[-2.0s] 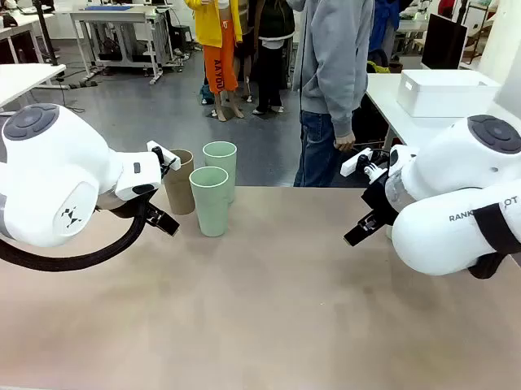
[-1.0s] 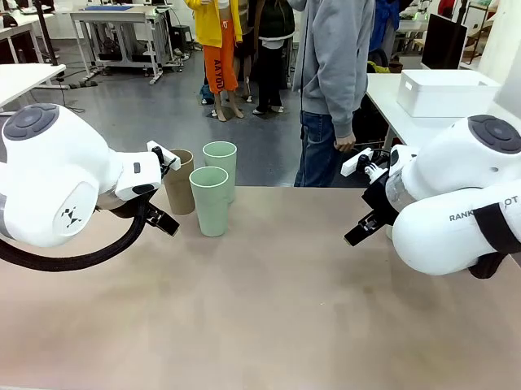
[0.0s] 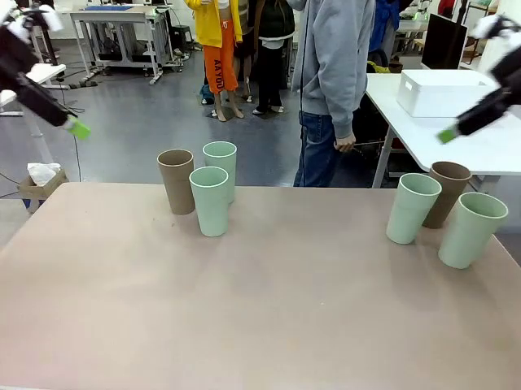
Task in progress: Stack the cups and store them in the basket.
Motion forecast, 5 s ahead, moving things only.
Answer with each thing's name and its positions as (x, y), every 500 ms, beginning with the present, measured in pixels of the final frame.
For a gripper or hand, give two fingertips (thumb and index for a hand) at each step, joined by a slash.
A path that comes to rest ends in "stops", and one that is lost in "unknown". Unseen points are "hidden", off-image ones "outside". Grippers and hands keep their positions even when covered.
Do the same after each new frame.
hand on the left: (354, 148)/(349, 150) (354, 148)/(349, 150) (353, 148)/(348, 150) (353, 148)/(348, 150) (349, 147)/(344, 150) (310, 141)/(305, 144) (278, 151)/(272, 154) (248, 163)/(243, 165) (242, 169)/(237, 171) (238, 168)/(233, 171) (231, 165)/(226, 168)
hand on the right: outside outside outside outside outside (338, 126)/(339, 129) (334, 135)/(336, 138) (329, 149)/(334, 152) (327, 161)/(332, 164) (325, 166)/(330, 168) (322, 166)/(327, 168)
robot's left gripper: (85, 136)/(75, 120) (19, 137)/(25, 116) (9, 135)/(18, 112) stops
robot's right gripper: (460, 125)/(441, 140) outside outside outside stops

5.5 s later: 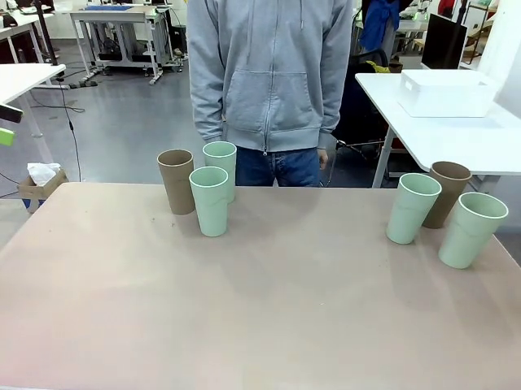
hand on the left: (225, 161)/(219, 164) (232, 163)/(226, 166) (236, 164)/(230, 167) (239, 165)/(233, 168) stops
robot's left gripper: (11, 138)/(20, 116) (12, 139)/(21, 117) (72, 144)/(82, 124) (97, 161)/(106, 138) (96, 165)/(106, 142) (108, 174)/(117, 152) (129, 177)/(137, 157) (140, 191)/(148, 171) (145, 197)/(154, 177) (149, 194)/(156, 175) (157, 192)/(163, 172)
robot's right gripper: outside outside outside (514, 173)/outside (517, 177)/outside (516, 182)/outside (499, 200)/(517, 222) (489, 208)/(507, 230) (487, 212)/(504, 233) (487, 213)/(503, 234) (480, 216)/(496, 239)

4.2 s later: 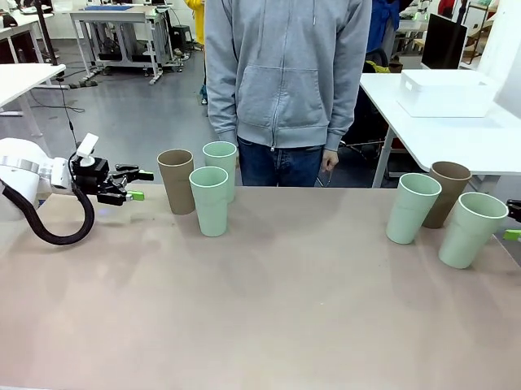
green cup: (471, 230) (471, 230) (471, 230) (471, 230) (471, 230) (470, 232) (469, 234) (469, 236) (468, 237) (466, 238) (464, 238)
robot's left gripper: (144, 197)/(153, 177) (154, 192)/(160, 173) (158, 192)/(164, 173) (161, 190)/(165, 171) (166, 190)/(170, 172) (178, 193)/(181, 175) (180, 194)/(184, 176) (184, 196)/(189, 178) (188, 195)/(193, 177) stops
robot's right gripper: (487, 212)/(504, 233) (485, 214)/(502, 236) (476, 218)/(492, 240) (469, 220)/(486, 243) (465, 223)/(482, 246) (463, 227)/(480, 249) (453, 230)/(471, 252) (448, 232)/(466, 253) (447, 233)/(465, 254) (446, 232)/(464, 253) (440, 232)/(458, 253)

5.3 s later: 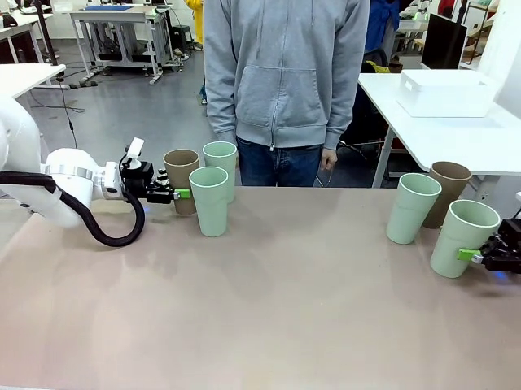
brown cup: (182, 182) (182, 182) (182, 182) (162, 167) (141, 152) (123, 158) (129, 195) (131, 204) stops
green cup: (463, 238) (466, 238) (466, 238) (464, 224) (462, 210) (422, 185) (410, 187) (400, 206) (394, 209) (389, 213) (389, 213)
robot's left gripper: (193, 193)/(197, 179) (193, 193)/(196, 178) (193, 193)/(196, 178) (184, 183)/(188, 167) (155, 157)/(159, 140) (137, 170)/(143, 152) (141, 209)/(149, 188) (143, 221)/(152, 198) stops
robot's right gripper: (439, 233)/(453, 251) (442, 233)/(457, 251) (441, 233)/(456, 252) (448, 221)/(462, 240) (453, 196)/(464, 215) (402, 180)/(408, 198) (386, 180)/(393, 200) (373, 200)/(382, 222) (365, 206)/(373, 228) stops

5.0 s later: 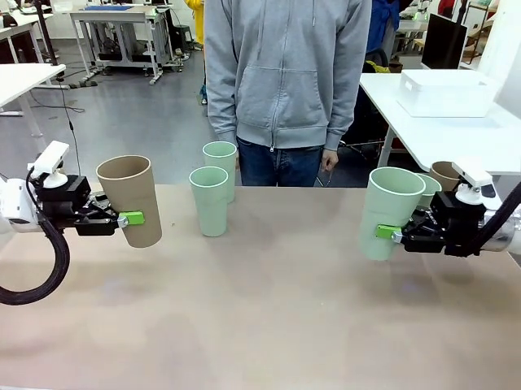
green cup: (221, 172) (221, 172) (221, 172) (221, 172) (208, 149) (159, 117) (108, 103) (123, 147) (128, 177) stops
brown cup: (443, 194) (443, 194) (443, 194) (443, 194) (462, 160) (455, 124) (423, 117) (401, 165) (395, 190) stops
hand on the left: (238, 166)/(233, 168) (238, 166)/(233, 168) (226, 141)/(202, 161) (230, 142)/(208, 157) (219, 119)/(193, 136) (179, 93)/(135, 104) (140, 86)/(77, 86) (154, 126)/(89, 125) (163, 151)/(100, 156) (198, 164)/(155, 172) (227, 174)/(199, 185)
hand on the right: (322, 169)/(328, 171) (322, 169)/(328, 171) (378, 159)/(392, 163) (411, 169)/(442, 168) (442, 140)/(485, 138) (430, 103)/(488, 102) (395, 91)/(464, 91) (379, 136)/(437, 133) (384, 154)/(435, 169) (393, 166)/(435, 176) (400, 176)/(435, 182)

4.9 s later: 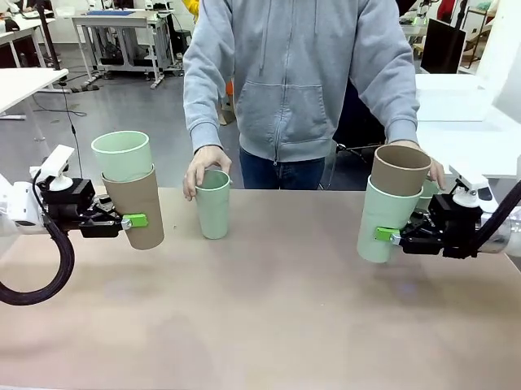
green cup: (212, 204) (213, 204) (227, 172) (154, 110) (112, 87) (117, 124) (121, 154) stops
green cup: (409, 211) (406, 209) (392, 149) (405, 120) (411, 114) (406, 144) (402, 167) stops
hand on the left: (226, 174)/(199, 184) (228, 174)/(199, 186) (238, 140)/(204, 163) (177, 86)/(123, 89) (142, 62)/(79, 53) (147, 83)/(91, 74) (163, 94)/(123, 93) (201, 132)/(177, 133) (240, 170)/(232, 174) (234, 171)/(226, 175) (223, 180)/(216, 184)
hand on the right: (400, 175)/(435, 180) (399, 178)/(434, 188) (381, 127)/(429, 130) (382, 91)/(446, 86) (386, 75)/(453, 68) (392, 86)/(444, 90) (409, 91)/(434, 106) (370, 132)/(385, 140) (331, 173)/(337, 174) (329, 177)/(335, 177) (323, 171)/(327, 173)

